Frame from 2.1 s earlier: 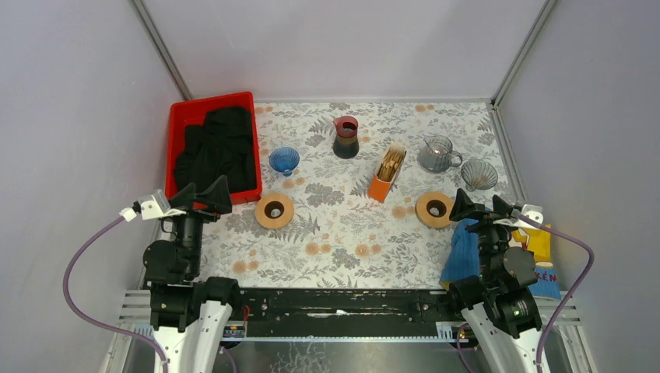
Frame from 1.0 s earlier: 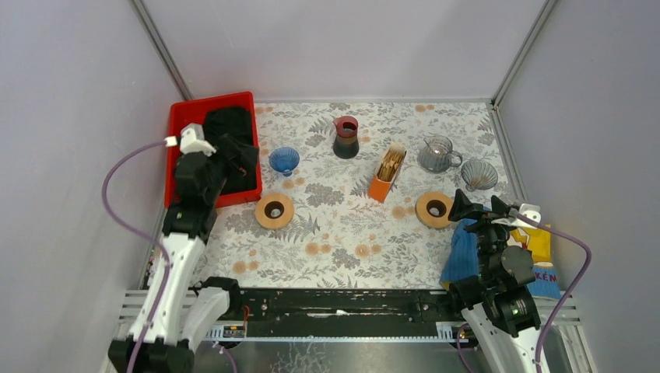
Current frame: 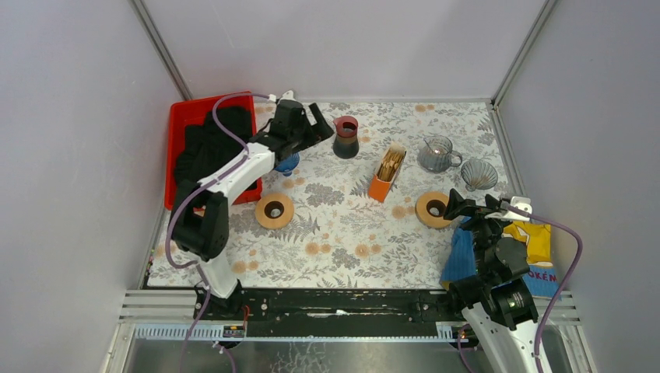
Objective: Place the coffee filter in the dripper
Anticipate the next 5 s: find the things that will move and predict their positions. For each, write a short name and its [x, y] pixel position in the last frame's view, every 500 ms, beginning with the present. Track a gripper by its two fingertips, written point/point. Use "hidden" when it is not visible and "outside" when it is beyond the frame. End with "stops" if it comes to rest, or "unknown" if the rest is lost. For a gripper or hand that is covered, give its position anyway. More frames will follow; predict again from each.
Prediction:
dark carafe with red rim: [345, 138] [345, 138] [345, 138] [347, 143] [334, 154] [328, 188] [337, 219] [341, 230] stops
robot's left gripper: [308, 140]/[329, 129] [321, 129]/[339, 121] [327, 125]/[337, 121] [331, 126]/[331, 126] [324, 134]/[324, 134] [323, 167]/[323, 167] [345, 208]/[345, 208] [343, 202]/[347, 210] [330, 193]/[343, 207] [323, 207]/[336, 211] [329, 216]/[330, 216]

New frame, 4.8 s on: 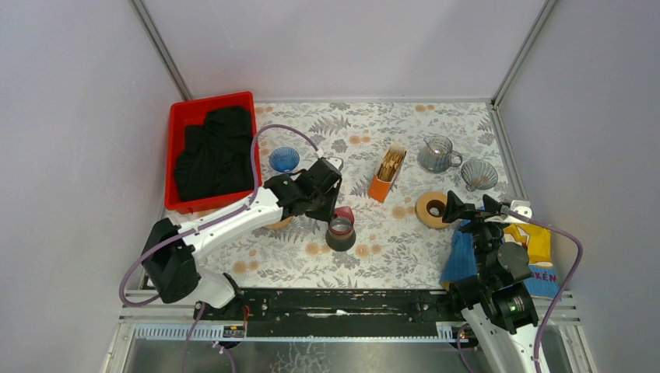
dark carafe with red rim: [340, 231] [340, 231] [337, 224] [334, 221] [330, 215] stops
robot's left gripper: [326, 214]/[333, 215] [330, 213]/[330, 213] [330, 200]/[331, 202] [317, 186]/[327, 201] [304, 173]/[322, 192] [266, 181]/[297, 186] [263, 201]/[292, 198] [273, 204]/[295, 200] [279, 207]/[296, 204] stops

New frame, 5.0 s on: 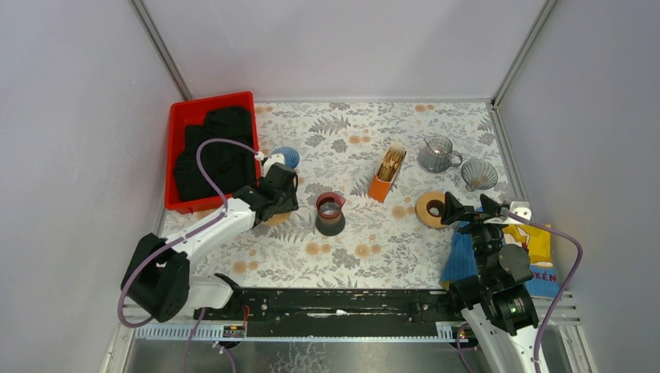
wooden ring holder: [273, 207] [293, 194] [319, 197] [326, 200] stops
robot's left gripper: [281, 203]/[294, 201] [298, 183]/[312, 185] [327, 196]/[340, 201] [334, 201]/[346, 207] [334, 202]/[346, 209] [335, 202]/[349, 209] [331, 195]/[351, 205] [294, 173]/[320, 177] [267, 167]/[290, 160] [264, 164]/[279, 157] [267, 167]/[274, 163]

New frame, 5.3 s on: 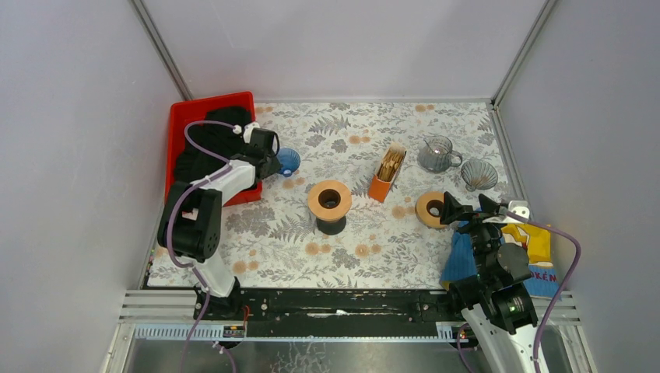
blue ribbed dripper: [286, 161] [292, 162] [298, 163] [307, 167] [326, 181] [328, 186] stops
robot's left gripper: [272, 166]/[273, 165] [276, 159]/[276, 159] [283, 162]/[283, 162] [297, 165]/[297, 165] [317, 179]/[317, 179] [317, 182]/[317, 182] stops
robot's right gripper: [447, 191]/[479, 193] [445, 191]/[477, 193] [437, 189]/[469, 190] [418, 180]/[447, 177] [394, 178]/[417, 174] [377, 174]/[396, 172] [352, 174]/[367, 170] [339, 182]/[348, 180] [342, 187]/[342, 187] stops

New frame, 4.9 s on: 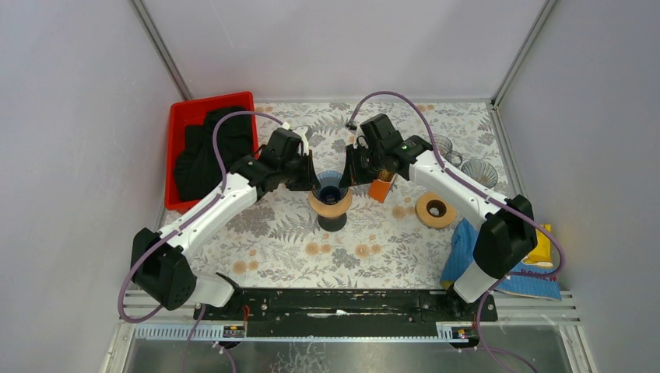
orange filter box: [386, 174] [386, 174] [386, 174] [386, 174] [385, 174] [381, 170] [373, 158] stops
brown paper coffee filter: [391, 164] [391, 164] [391, 164] [391, 164] [390, 164] [385, 159] [376, 148] stops
robot's left gripper: [320, 186]/[320, 186] [317, 187]/[321, 187] [304, 177]/[320, 177] [269, 168]/[294, 167] [250, 176]/[278, 175] [246, 177]/[273, 175] [248, 180]/[274, 177] [247, 179]/[272, 175] [248, 172]/[273, 169] [247, 165]/[272, 162] [247, 167]/[272, 164]
robot's right gripper: [341, 186]/[341, 186] [341, 185]/[345, 184] [340, 175]/[354, 172] [379, 161]/[402, 161] [387, 165]/[406, 167] [391, 162]/[393, 162] [385, 148]/[385, 148] [382, 146]/[384, 146] [380, 134]/[385, 134] [373, 124]/[376, 124] [373, 133]/[375, 133]

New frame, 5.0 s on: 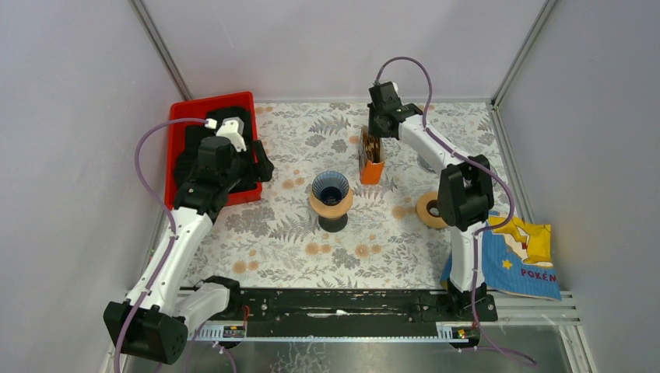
brown paper coffee filter: [373, 147] [373, 147] [373, 147] [373, 147] [374, 147] [375, 142] [372, 136] [362, 131] [354, 136] stops
robot's left gripper: [247, 167]/[272, 164] [247, 168]/[272, 166] [248, 168]/[272, 166] [249, 168]/[273, 166] [252, 168]/[276, 166] [259, 166]/[281, 165] [286, 157]/[308, 158] [321, 157]/[346, 159] [329, 149]/[356, 152] [330, 146]/[357, 149] [330, 143]/[357, 146]
robot's right gripper: [373, 133]/[376, 133] [374, 133]/[376, 133] [373, 135]/[374, 135] [373, 135]/[374, 135] [373, 134]/[373, 134] [380, 115]/[380, 115] [378, 108]/[378, 108] [367, 108]/[367, 108] [358, 115]/[358, 115] [354, 118]/[354, 118] [354, 119]/[354, 119]

